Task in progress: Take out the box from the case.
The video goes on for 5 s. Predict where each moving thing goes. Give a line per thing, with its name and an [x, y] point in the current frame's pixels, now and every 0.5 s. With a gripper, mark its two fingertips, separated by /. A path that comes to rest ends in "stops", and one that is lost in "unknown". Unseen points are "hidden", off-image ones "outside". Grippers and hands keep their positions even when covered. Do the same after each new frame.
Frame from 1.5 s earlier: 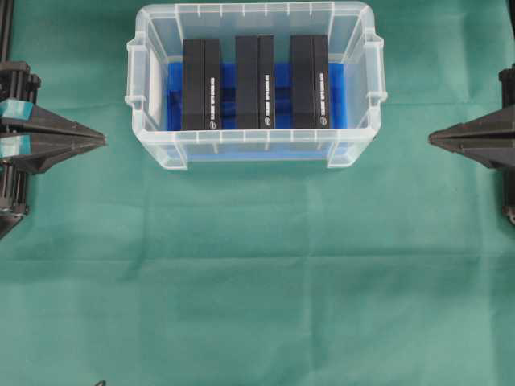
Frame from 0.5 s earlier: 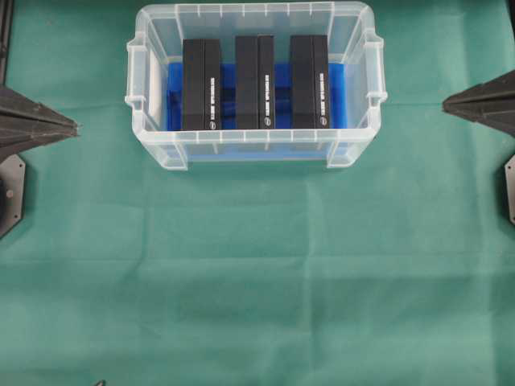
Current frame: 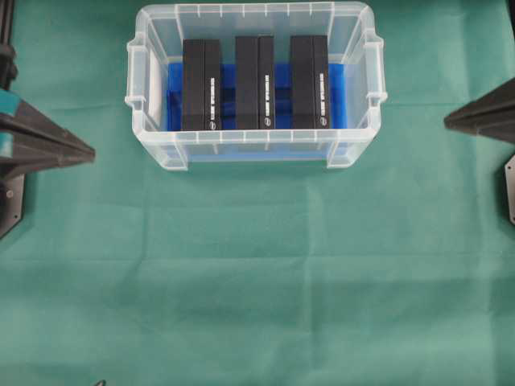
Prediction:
robot's left gripper: [84, 149]/[84, 150] [50, 171]/[50, 172] [42, 177]/[42, 178] [40, 167]/[41, 168] [45, 121]/[45, 121] [32, 62]/[33, 62] [15, 63]/[41, 65] [0, 61]/[57, 63] stops
robot's right gripper: [447, 126]/[447, 124] [489, 144]/[489, 141] [479, 147]/[480, 145] [474, 151]/[477, 151] [477, 108]/[479, 108] [467, 43]/[469, 43] [465, 43]/[468, 43] [427, 50]/[492, 46] [434, 52]/[499, 50] [395, 46]/[459, 44] [339, 43]/[403, 43]

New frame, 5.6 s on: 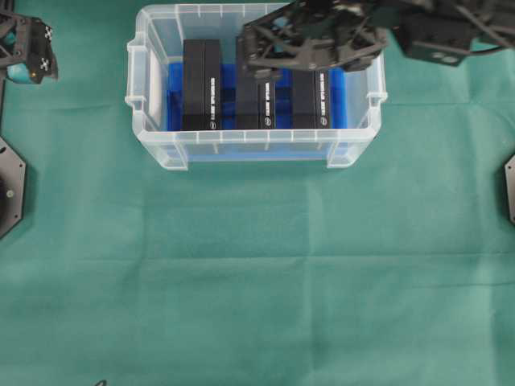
robot's right gripper: [265, 63]/[327, 63] [224, 67]/[284, 68] [216, 62]/[276, 64] [216, 61]/[276, 63] [216, 61]/[276, 63] [216, 61]/[277, 63] [217, 66]/[276, 67] [222, 70]/[279, 71] [227, 69]/[283, 71] [228, 78]/[282, 79] [226, 82]/[280, 84]

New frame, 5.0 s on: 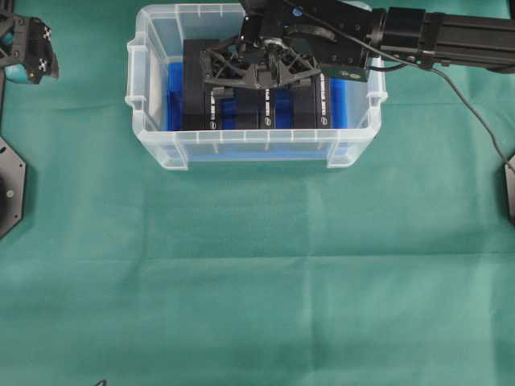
black rectangular box: [255, 84] [258, 84] [259, 83] [260, 80] [255, 67] [253, 50] [251, 33] [252, 28] [253, 26] [255, 26] [256, 31]
robot's right gripper: [227, 82]/[280, 84] [236, 82]/[275, 84] [237, 82]/[276, 84] [239, 77]/[279, 79] [232, 57]/[276, 60] [224, 22]/[272, 28] [224, 4]/[274, 10] [226, 4]/[276, 10] outside/[278, 5] stops

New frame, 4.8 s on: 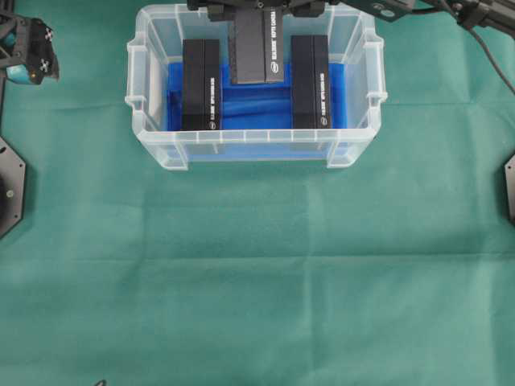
black rectangular box: [255, 26] [257, 39] [253, 91] [253, 165] [253, 221] [250, 238] [252, 254] [257, 268] [258, 264] [260, 260] [262, 253]
robot's right gripper: [228, 0]/[279, 5] [228, 14]/[279, 17] [221, 69]/[273, 71] [223, 139]/[277, 141] [222, 211]/[277, 215] [221, 225]/[276, 230] [220, 232]/[274, 236] [232, 253]/[279, 255] [241, 244]/[283, 246] [240, 245]/[282, 247] [240, 243]/[288, 245]

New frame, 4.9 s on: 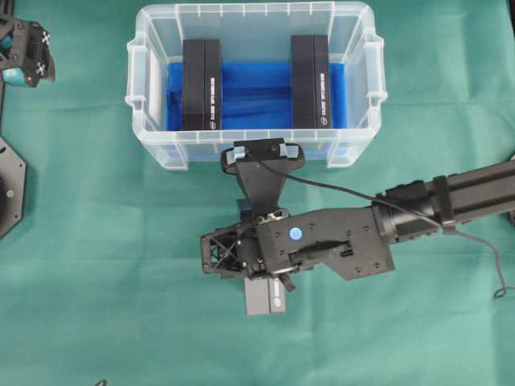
black rectangular box: [262, 257] [262, 242] stops
robot's left gripper: outside/[55, 67] outside/[56, 66] outside/[56, 66] outside/[56, 66] outside/[55, 65] outside/[49, 66] outside/[44, 68] outside/[44, 67] stops
robot's right gripper: [241, 245]/[283, 247] [233, 238]/[291, 240] [233, 238]/[290, 240] [220, 231]/[283, 236] [220, 225]/[285, 230] [221, 223]/[286, 227] [282, 223]/[349, 226] [393, 209]/[461, 209] [425, 182]/[489, 183] [422, 100]/[483, 104] [422, 53]/[481, 57]

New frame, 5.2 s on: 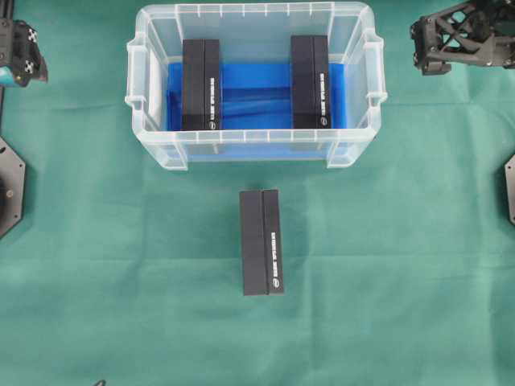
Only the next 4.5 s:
robot's left gripper: outside/[48, 67] outside/[47, 66] outside/[50, 67] [68, 56]/[125, 59] [159, 52]/[218, 58] [173, 56]/[233, 62] [170, 57]/[231, 62] [169, 57]/[230, 62] stops

